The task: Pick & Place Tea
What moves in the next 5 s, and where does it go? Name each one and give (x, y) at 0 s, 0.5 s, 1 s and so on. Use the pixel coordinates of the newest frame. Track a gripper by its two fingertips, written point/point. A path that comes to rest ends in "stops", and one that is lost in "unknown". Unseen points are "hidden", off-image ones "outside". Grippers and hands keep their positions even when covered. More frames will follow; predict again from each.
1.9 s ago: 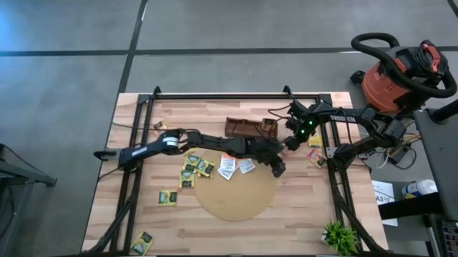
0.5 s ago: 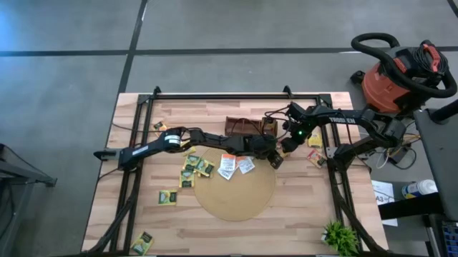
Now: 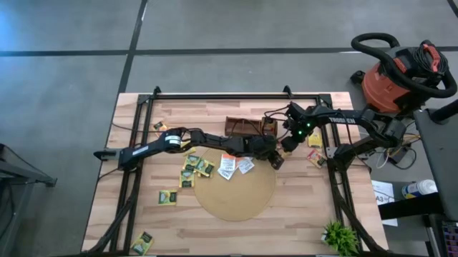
robot's right gripper: (287, 148)/(289, 147) (285, 150)/(288, 148) (285, 153)/(288, 151) (283, 149)/(285, 148) (284, 147)/(284, 147) (286, 136)/(286, 136) (289, 147)/(290, 146) (285, 149)/(288, 144) (282, 152)/(286, 148) stops

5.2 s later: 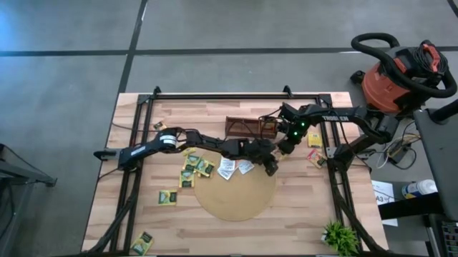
pink and yellow tea packet: (281, 153) (280, 152) (279, 152) (279, 151) (279, 148) (275, 133) (269, 124) (265, 121) (262, 120) (268, 123) (269, 124)
robot's left gripper: (275, 157)/(278, 161) (274, 157)/(277, 160) (274, 155)/(277, 158) (274, 155)/(277, 158) (274, 154)/(277, 158) (275, 148)/(278, 152) (264, 137)/(269, 140) (239, 131)/(243, 133) (234, 128)/(238, 131) stops
robot's right gripper: (283, 153)/(286, 150) (282, 153)/(284, 150) (282, 151)/(284, 149) (283, 151)/(284, 150) (282, 147)/(282, 147) (282, 131)/(282, 131) (273, 118)/(273, 118) (268, 117)/(268, 117) (261, 117)/(261, 117) (269, 121)/(269, 121) (269, 123)/(269, 123)

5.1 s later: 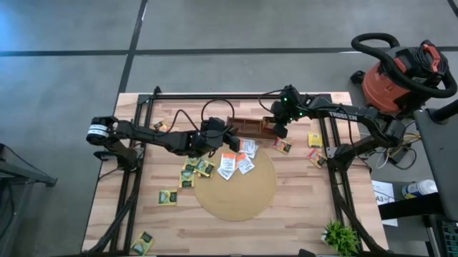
yellow tea packet: (315, 140) (315, 140) (315, 140) (315, 140) (315, 140) (315, 140) (315, 140) (315, 140) (312, 146) (304, 155) (298, 163)
robot's left gripper: (233, 125)/(238, 128) (233, 125)/(238, 128) (233, 125)/(237, 127) (233, 125)/(237, 127) (234, 126)/(238, 129) (240, 136)/(244, 139) (240, 133)/(244, 136) (240, 127)/(243, 131) (239, 122)/(242, 126) (239, 123)/(242, 126) (242, 131)/(245, 134)
robot's right gripper: (270, 121)/(270, 121) (271, 122)/(271, 122) (274, 125)/(274, 124) (278, 125)/(279, 121) (291, 131)/(293, 127) (303, 139)/(306, 137) (308, 144)/(312, 143) (310, 141)/(314, 139) (307, 148)/(310, 147) (294, 158)/(295, 157) (289, 172)/(290, 170)

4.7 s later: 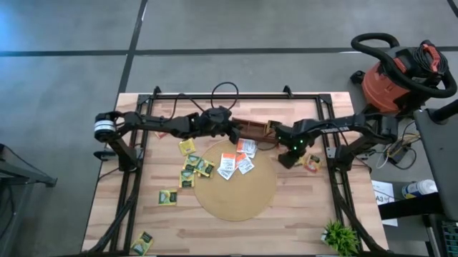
yellow tea packet: (301, 158) hidden hidden (287, 185) (288, 186) hidden (288, 187) stops
robot's left gripper: (239, 124)/(243, 127) (243, 140)/(247, 142) (242, 154)/(246, 155) (239, 166)/(243, 168) (240, 174)/(243, 177) (238, 187)/(241, 190) (238, 186)/(241, 188) (235, 166)/(238, 165) (237, 160)/(241, 160) (241, 158)/(245, 159) (241, 154)/(245, 155)
robot's right gripper: (292, 163)/(293, 162) (286, 177)/(287, 176) (287, 192)/(287, 190) (280, 183)/(281, 181) (278, 187)/(279, 185) (278, 198)/(278, 197) (268, 189)/(269, 187) (277, 178)/(277, 176) (272, 160)/(273, 159) (273, 164)/(274, 162) (272, 168)/(273, 166)

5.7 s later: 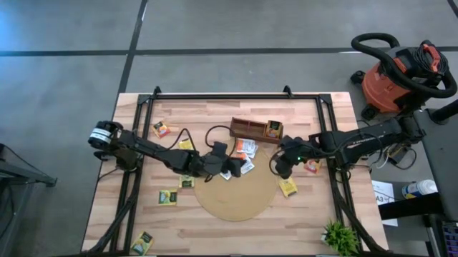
robot's left gripper: (243, 160)/(247, 161) (248, 163)/(251, 165) (249, 166)/(252, 169) (248, 175)/(252, 178) (247, 176)/(250, 180) (259, 180)/(262, 186) (266, 184)/(268, 189) (267, 183)/(269, 188) (267, 181)/(270, 186) (267, 180)/(270, 185) (269, 186)/(272, 190)
robot's right gripper: (277, 162)/(278, 161) (293, 172)/(294, 170) (297, 181)/(298, 179) (297, 183)/(298, 181) (292, 184)/(293, 182) (284, 181)/(285, 180) (287, 184)/(288, 182) (295, 189)/(296, 187) stops

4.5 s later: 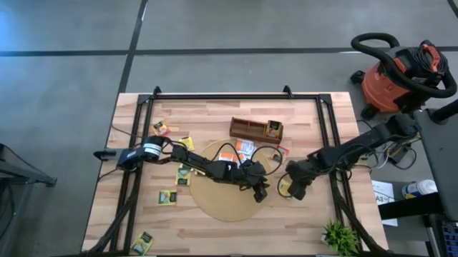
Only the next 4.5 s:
yellow tea packet: (286, 188) (286, 188) (285, 190) (282, 191) (280, 192) (277, 190) (277, 190) (276, 190) (275, 189) (275, 186)
robot's left gripper: (267, 180)/(270, 185) (269, 186)/(272, 190) (269, 185)/(272, 190) (270, 185)/(272, 190) (271, 189)/(274, 192) (267, 185)/(271, 188) (264, 185)/(268, 187) (265, 187)/(269, 190) (268, 187)/(269, 188) (270, 179)/(270, 179)
robot's right gripper: (294, 190)/(295, 188) (295, 190)/(296, 189) (291, 188)/(292, 186) (291, 192)/(291, 190) (286, 191)/(287, 190) (284, 191)/(285, 189) (283, 191)/(284, 189) (280, 190)/(281, 189) (280, 190)/(281, 189) (284, 186)/(284, 185)

